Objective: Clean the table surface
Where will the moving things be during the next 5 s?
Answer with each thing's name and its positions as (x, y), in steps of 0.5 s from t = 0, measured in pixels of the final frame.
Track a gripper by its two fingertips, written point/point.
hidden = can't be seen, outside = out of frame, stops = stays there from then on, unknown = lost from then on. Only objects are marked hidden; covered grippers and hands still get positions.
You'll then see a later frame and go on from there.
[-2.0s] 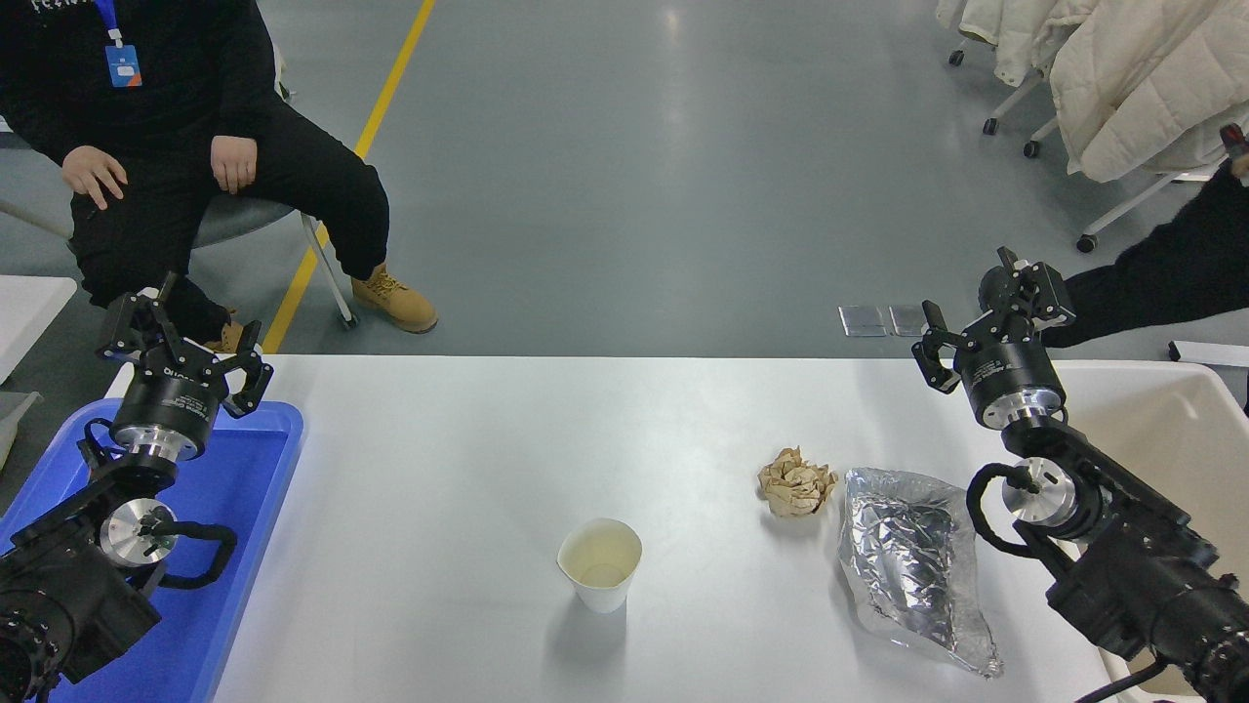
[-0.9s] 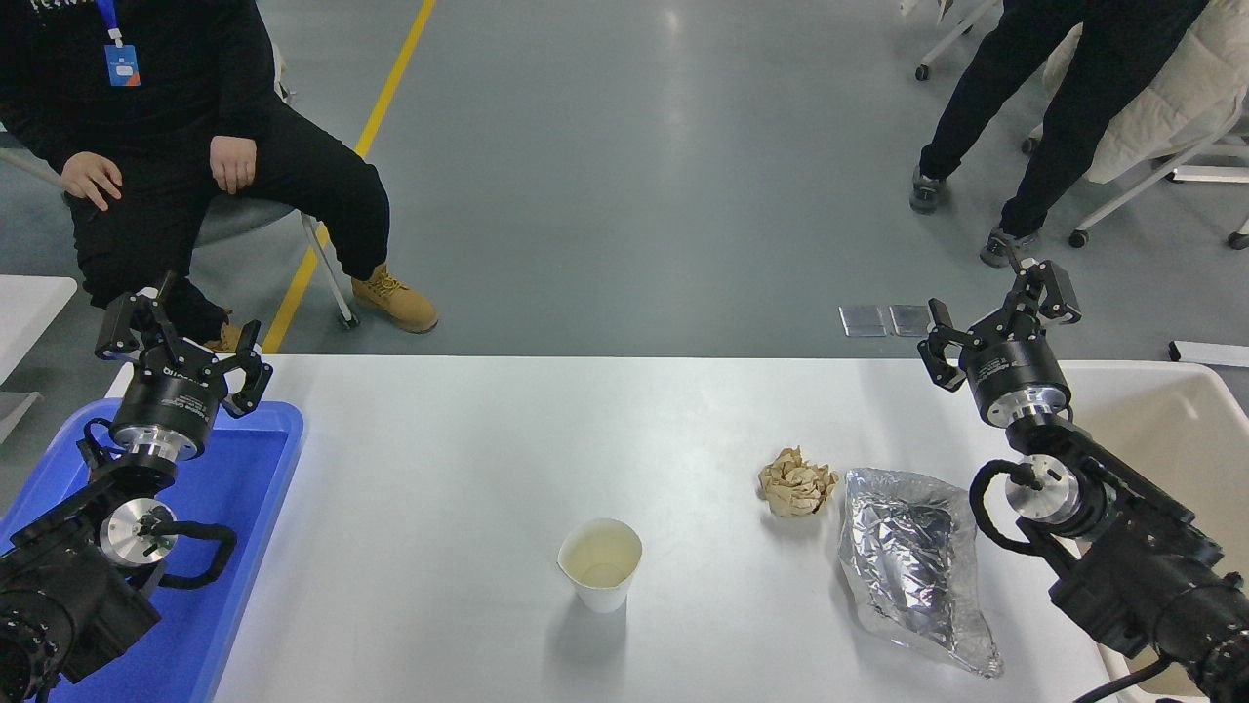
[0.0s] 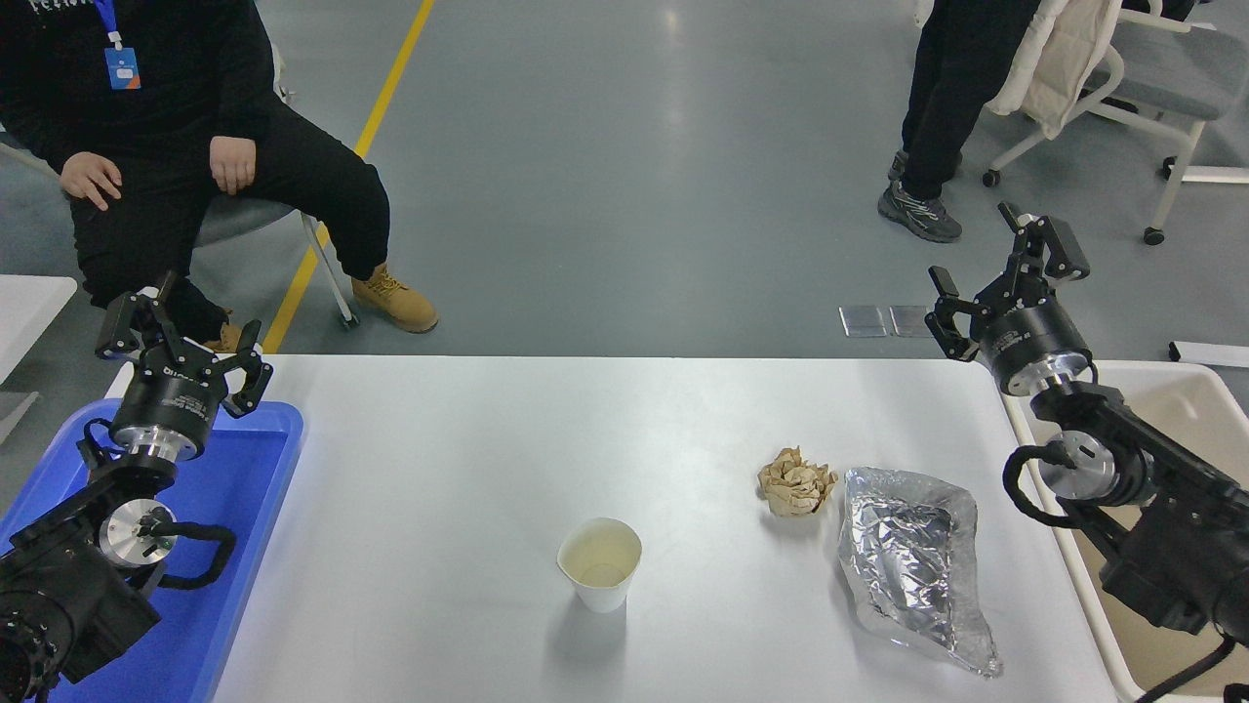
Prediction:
white paper cup: (601, 564) (601, 564) (601, 564) (601, 564) (601, 564) (601, 564) (601, 564) (601, 564) (603, 565) (620, 573) (634, 584)
robot's right gripper: (984, 197)/(925, 258) (861, 251)/(866, 316) (782, 411)/(826, 452) (666, 537)/(720, 562) (622, 538)/(678, 557) (594, 546)/(651, 562) (592, 550)/(650, 562) (595, 557)/(654, 568) (599, 563)/(655, 574) (630, 582)/(630, 582) (626, 593)/(626, 593)

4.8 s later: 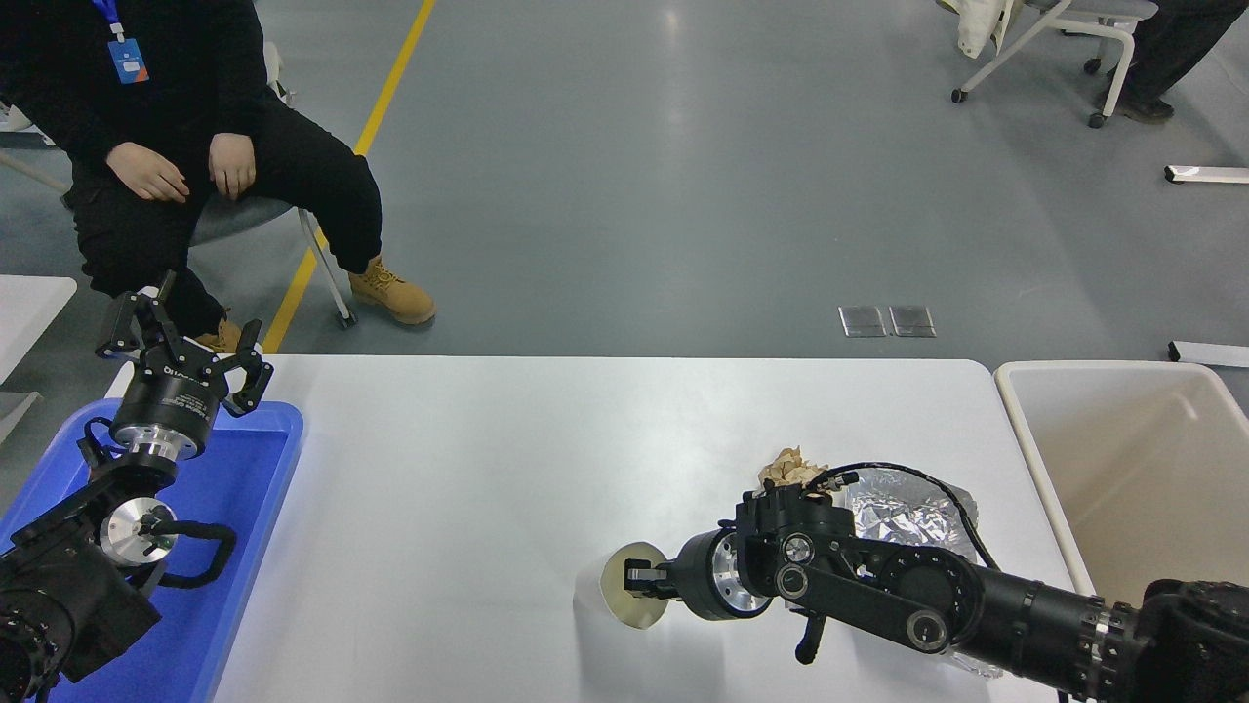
white paper cup: (634, 584) (638, 583) (761, 553) (937, 492) (1102, 428) (1205, 406) (1219, 456) (1182, 504) (1147, 508) hidden hidden
robot's right gripper: (626, 591)/(626, 591) (640, 588)/(640, 588) (764, 561)/(764, 561) (961, 490)/(961, 490) (1107, 422)/(1107, 422) outside (1230, 475)/(1230, 475) (1190, 511)/(1190, 511) (1139, 483)/(1180, 553) (1148, 469)/(1187, 539) (1188, 432)/(1210, 506)

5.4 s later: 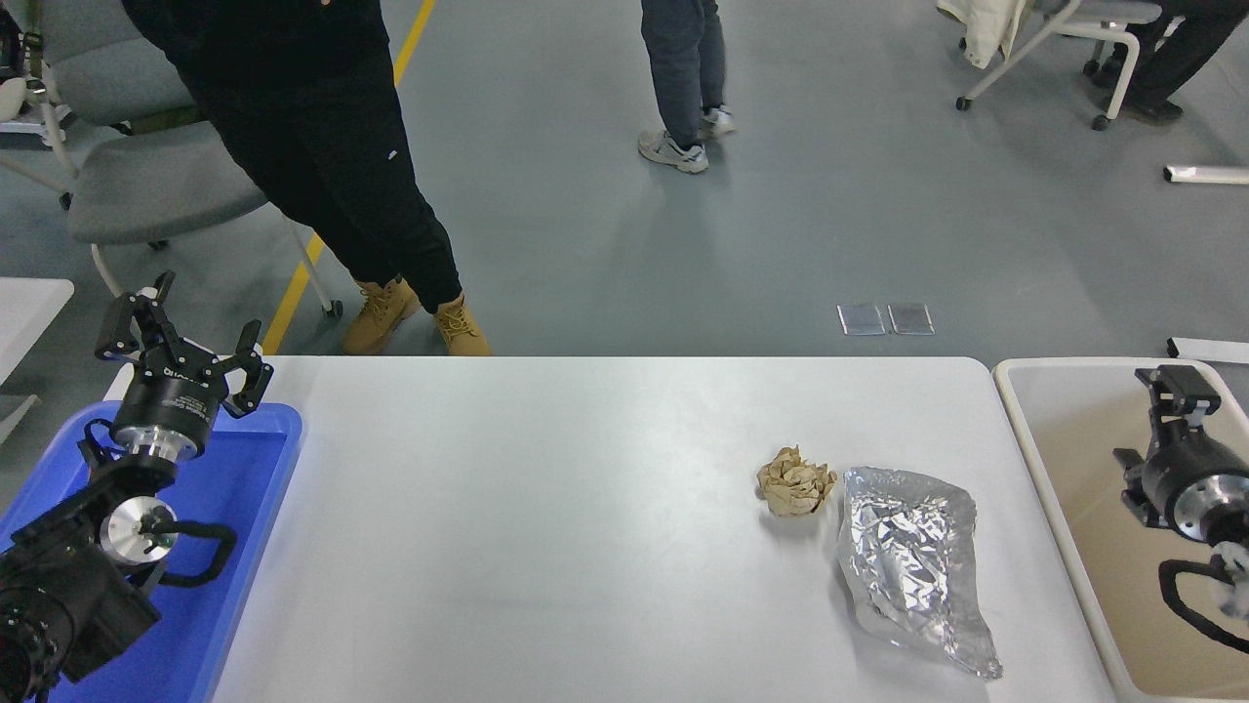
robot's right gripper: (1144, 364)/(1119, 435) (1032, 301)/(966, 358) (944, 302)/(874, 350) (898, 302)/(844, 356) (879, 301)/(836, 357) (872, 294)/(825, 351) (822, 329)/(816, 387) (855, 364)/(885, 404) (953, 472)/(1010, 496) (963, 577)/(1032, 597) (915, 572)/(982, 594)

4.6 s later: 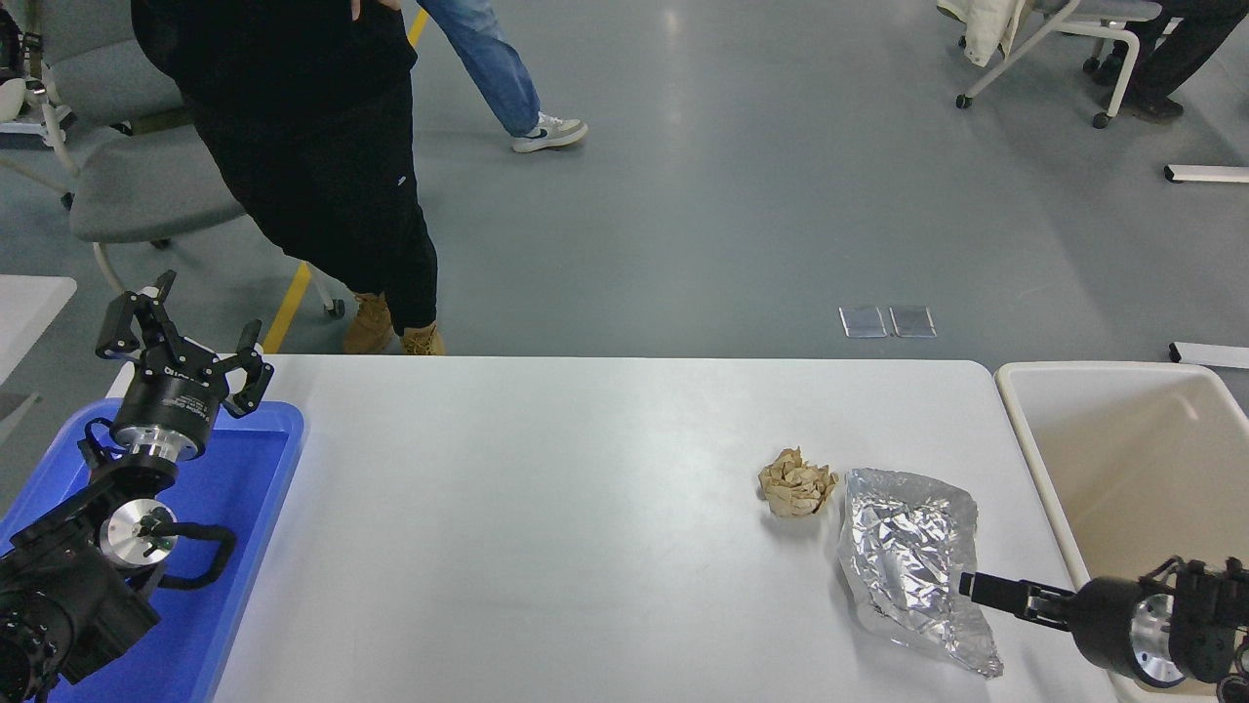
silver foil bag: (913, 564) (913, 564) (913, 565) (920, 574) (962, 576) (1057, 493) (1129, 420) (1183, 371) (1218, 390) (1212, 462) (1162, 500)
robot's right gripper: (951, 582)/(1020, 601) (912, 567)/(977, 589) (941, 569)/(941, 569) (947, 569)/(947, 569) (986, 564)/(986, 564) (1072, 479)/(1072, 479) (1151, 409)/(1151, 409) (1227, 361)/(1227, 361) outside outside (1227, 513)/(1233, 521)

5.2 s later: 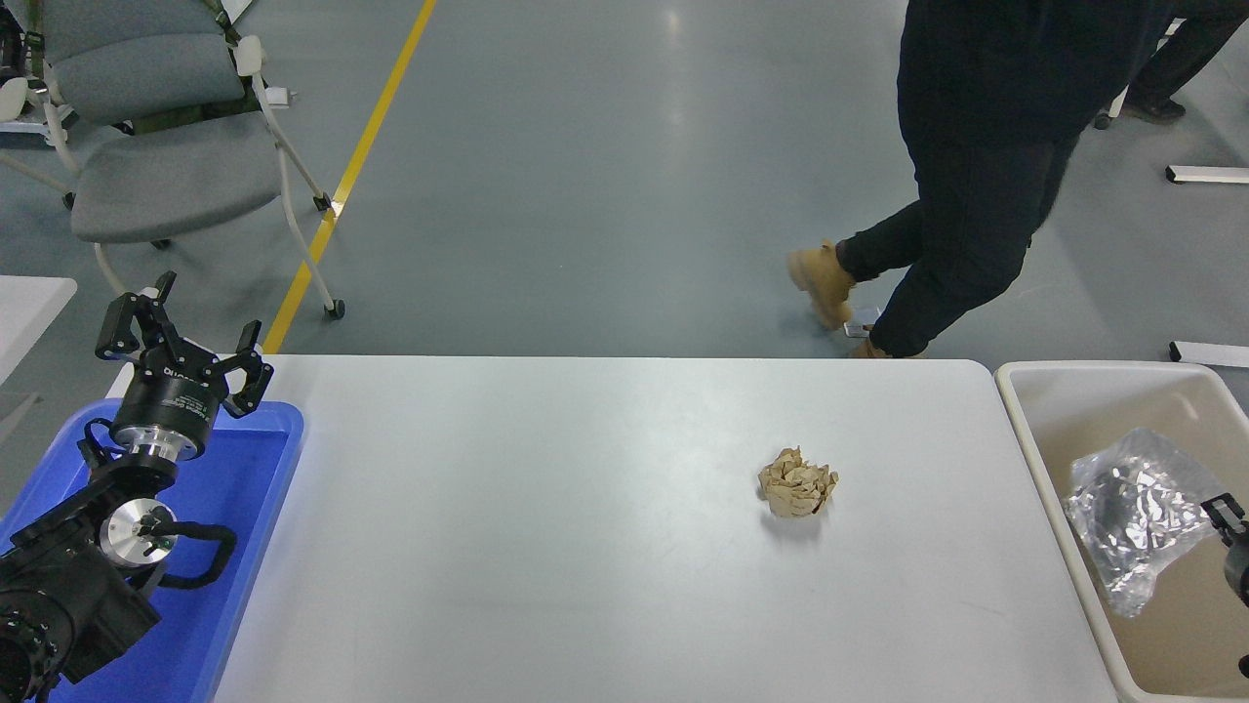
robot's right gripper: (1222, 515)/(1229, 524) (1201, 465)/outside (1226, 322)/(1231, 396) (1113, 268)/(1091, 345) (987, 221)/(930, 287) (917, 249)/(863, 308) (902, 258)/(849, 314) (897, 247)/(847, 306) (838, 370)/(861, 427) (800, 400)/(830, 466) (798, 443)/(821, 510)

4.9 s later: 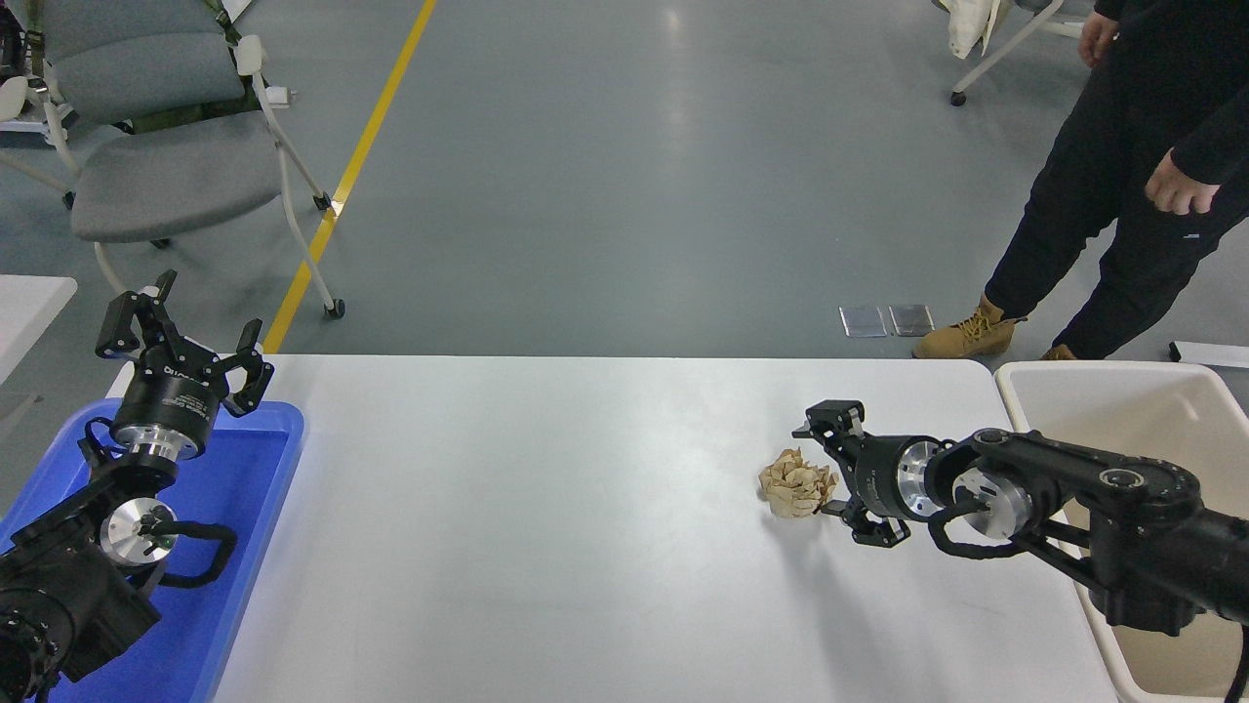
crumpled brown paper ball: (796, 484) (796, 484) (792, 484) (790, 482) (787, 478) (779, 478) (806, 498) (918, 479) (1022, 436) (1092, 409) (1166, 412)
robot's right gripper: (797, 431)/(820, 499) (796, 451)/(816, 518) (789, 440)/(803, 505) (773, 452)/(783, 498) (779, 482)/(779, 482) (770, 489)/(770, 489) (799, 517)/(799, 517) (927, 502)/(927, 502) (1052, 447)/(1052, 447) (1096, 429)/(1096, 429) (1192, 415)/(1192, 415)

